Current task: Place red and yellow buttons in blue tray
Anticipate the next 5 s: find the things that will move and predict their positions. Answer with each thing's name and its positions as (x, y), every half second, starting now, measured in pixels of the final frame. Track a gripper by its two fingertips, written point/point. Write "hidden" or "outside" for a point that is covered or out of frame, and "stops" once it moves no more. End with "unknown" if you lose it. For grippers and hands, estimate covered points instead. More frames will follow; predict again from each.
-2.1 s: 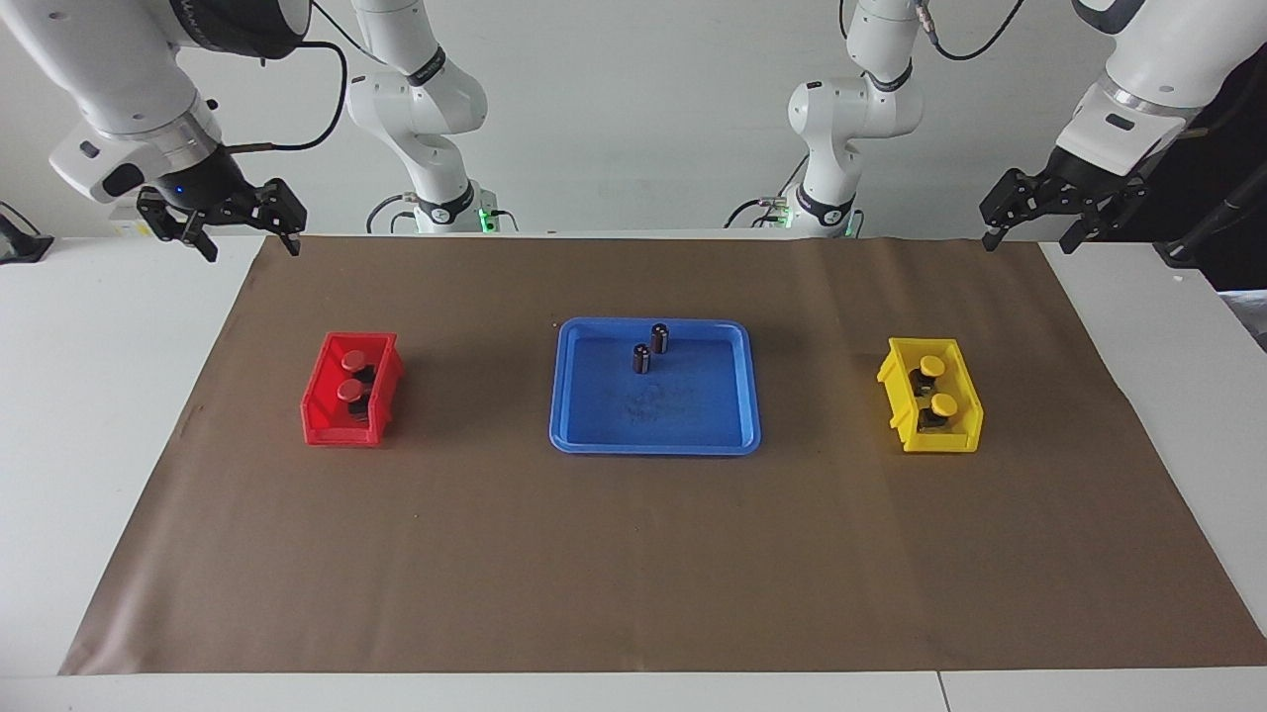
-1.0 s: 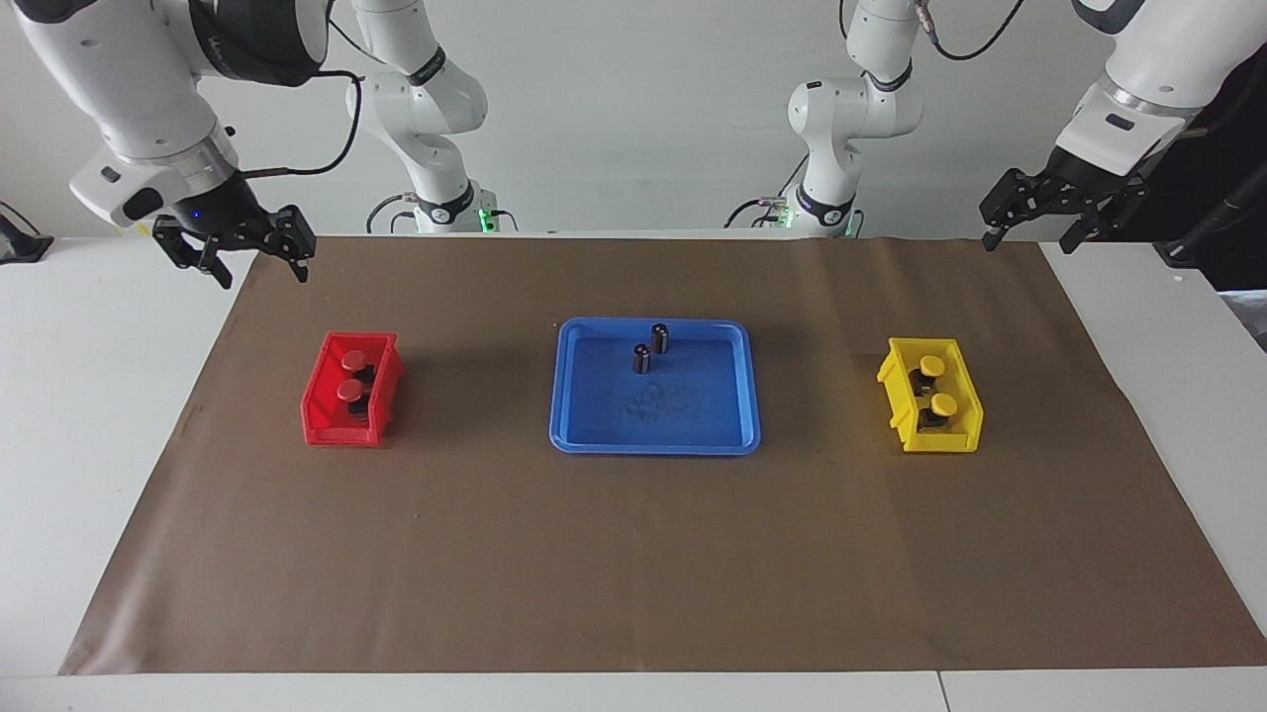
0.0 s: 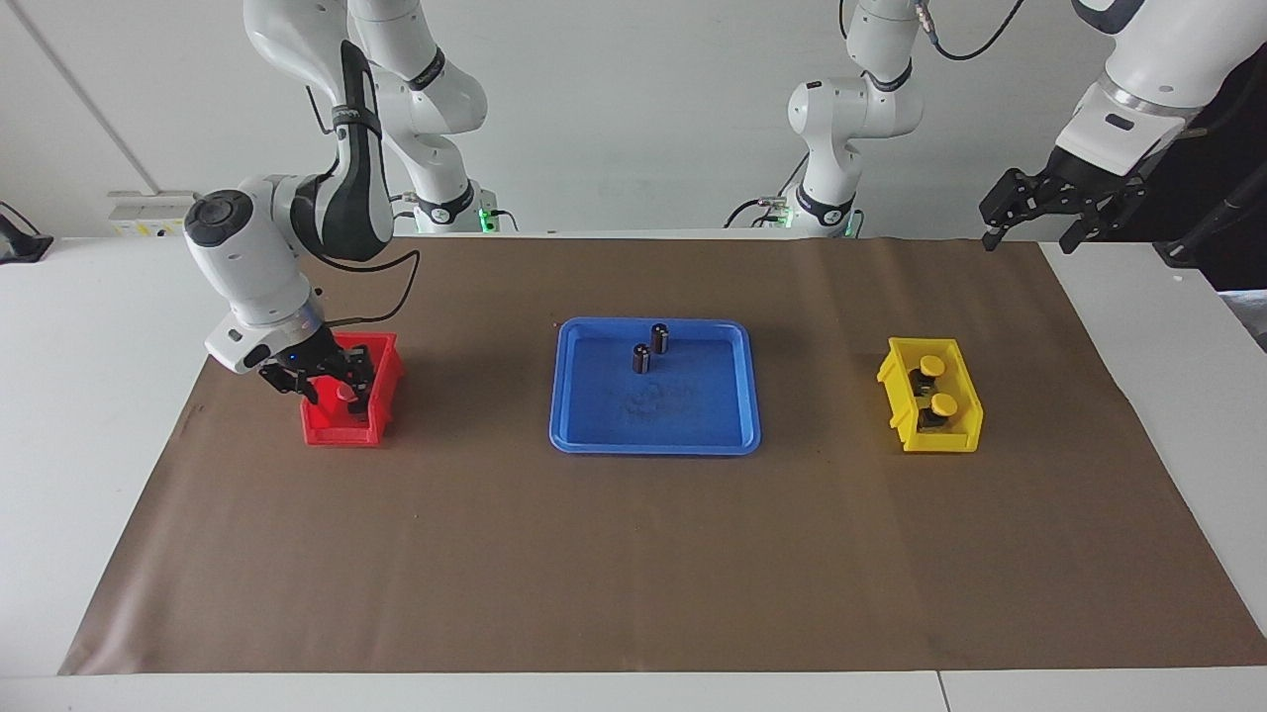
red push button: (352, 396) (352, 396) (352, 396) (352, 396) (357, 395) (449, 372) (588, 382) (645, 397) stops
robot's left gripper: (993, 245)/(1066, 247) (993, 245)/(1066, 247) (993, 245)/(1066, 247) (993, 245)/(1066, 247) (993, 245)/(1066, 247) (996, 247)/(1068, 247) (963, 331)/(1027, 330) (947, 397)/(988, 395) (954, 409)/(991, 406) (933, 412)/(969, 409) (929, 413)/(955, 411)
robot's right gripper: (317, 402)/(361, 397) (324, 400)/(366, 395) (326, 397)/(368, 392) (330, 396)/(369, 391) (336, 394)/(361, 391) (393, 356)/(423, 353) (630, 372)/(655, 374) (634, 392)/(658, 394) (616, 396)/(660, 401) (414, 355)/(479, 353) (329, 341)/(376, 335)

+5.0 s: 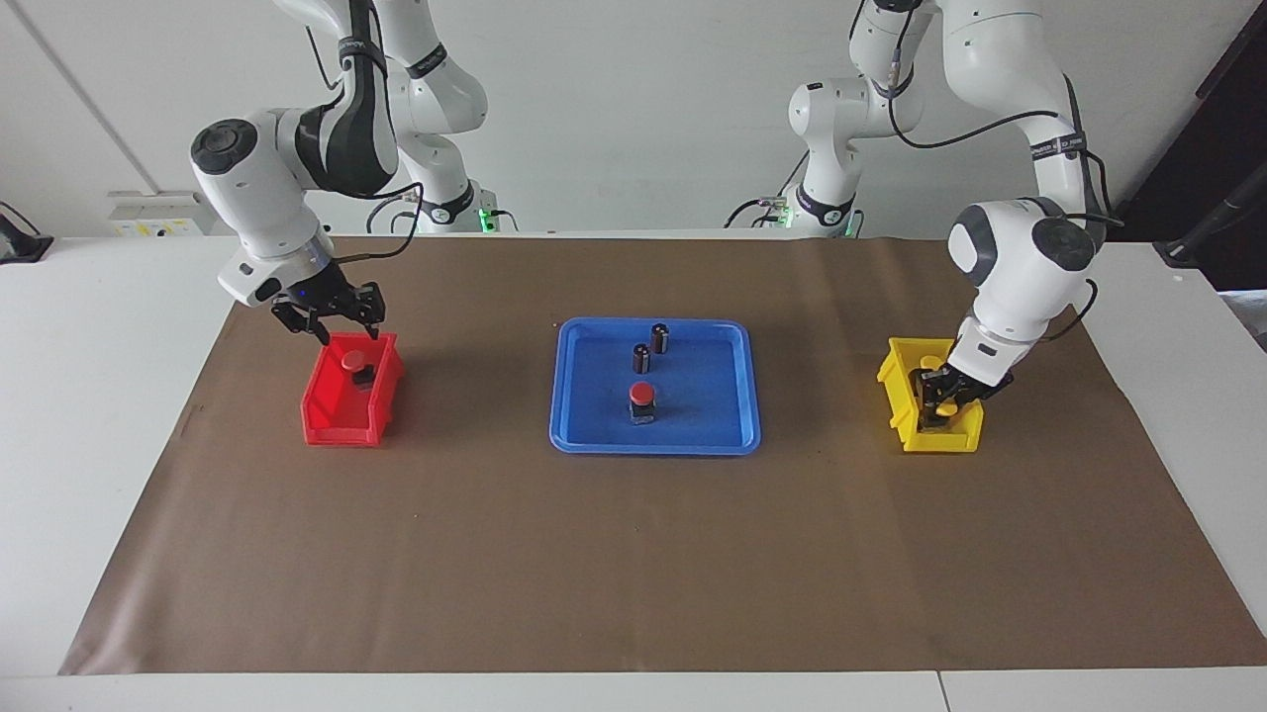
red push button: (358, 368) (358, 368) (358, 368) (358, 368) (352, 362) (395, 353) (583, 382) (588, 405) stops
yellow push button: (938, 411) (933, 409) (844, 396) (708, 389) (690, 401) stops
robot's left gripper: (932, 413)/(954, 411) (964, 395)/(989, 393) (811, 392)/(836, 389) (694, 388)/(717, 385) (678, 400)/(703, 397) (687, 382)/(742, 375) (880, 314)/(946, 317) (979, 286)/(1047, 291) (946, 353)/(989, 352) (929, 373)/(967, 372) (920, 374)/(957, 373)
robot's right gripper: (328, 343)/(373, 338) (331, 368)/(371, 363) (333, 371)/(372, 367) (342, 373)/(375, 369) (334, 362)/(359, 358) (365, 353)/(395, 350) (592, 384)/(617, 385) (575, 405)/(599, 407) (564, 404)/(597, 407) (425, 329)/(491, 337) (222, 248)/(298, 249)

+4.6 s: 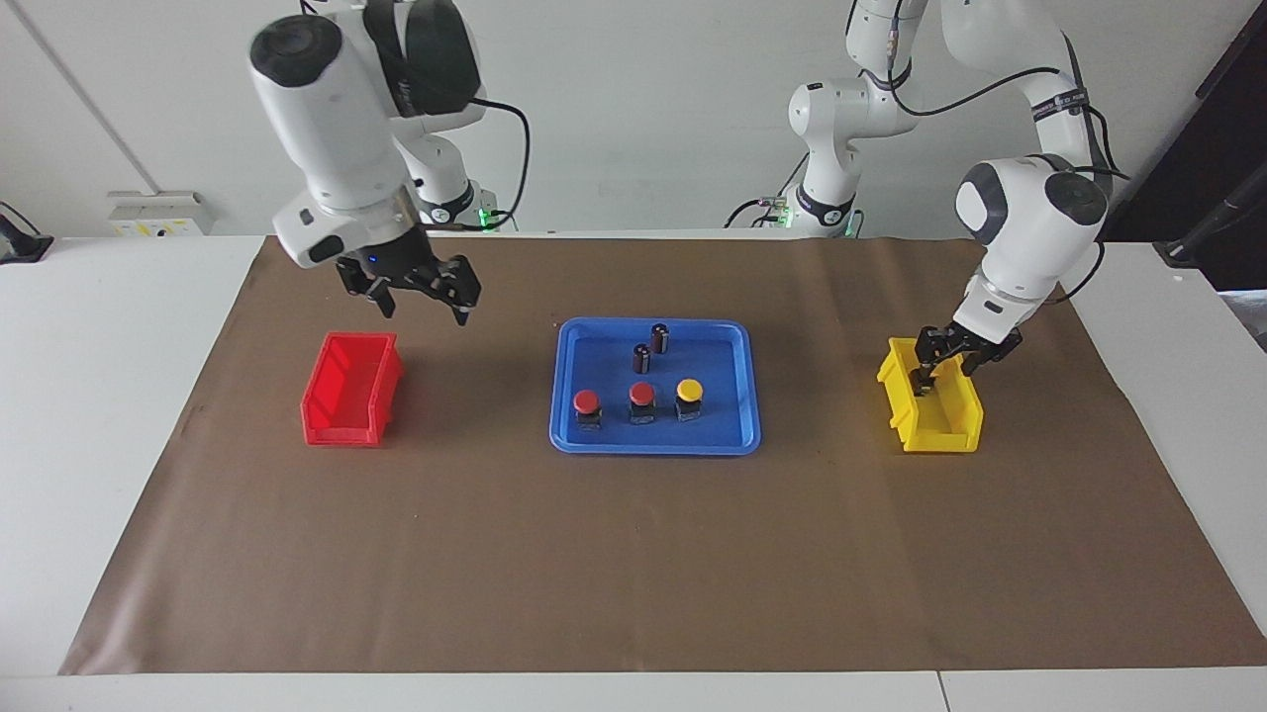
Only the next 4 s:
yellow push button: (926, 374) (926, 374) (936, 382) (921, 396) (830, 392) (746, 385) (734, 398) stops
robot's left gripper: (926, 375)/(964, 374) (918, 374)/(955, 372) (922, 376)/(945, 375) (947, 392)/(973, 391) (801, 388)/(825, 384) (731, 381)/(754, 377) (724, 397)/(747, 393) (727, 389)/(773, 380) (842, 361)/(902, 356)
robot's right gripper: (351, 293)/(421, 299) (216, 253)/(292, 253) (229, 262)/(306, 261) stops

